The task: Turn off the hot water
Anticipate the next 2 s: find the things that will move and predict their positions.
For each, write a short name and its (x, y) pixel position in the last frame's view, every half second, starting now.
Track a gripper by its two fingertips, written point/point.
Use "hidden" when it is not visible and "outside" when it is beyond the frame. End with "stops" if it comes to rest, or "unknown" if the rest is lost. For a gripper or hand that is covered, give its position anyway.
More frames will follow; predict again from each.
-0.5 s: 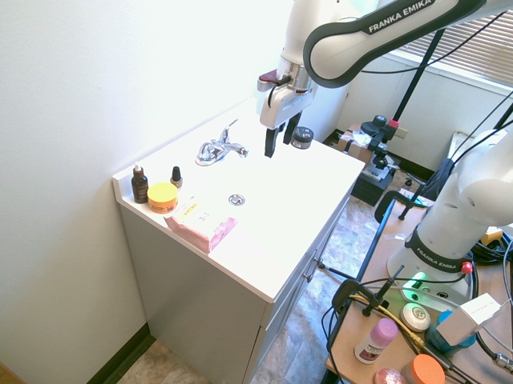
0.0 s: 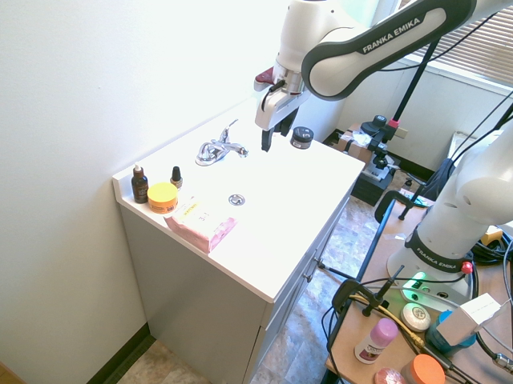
chrome faucet handle: (227, 132) (227, 132) (227, 132) (223, 134) (208, 144)
robot gripper: (265, 150)/(284, 135) (244, 148)/(265, 132) (224, 145)/(245, 130) (212, 153)/(235, 139) (201, 154)/(224, 141)

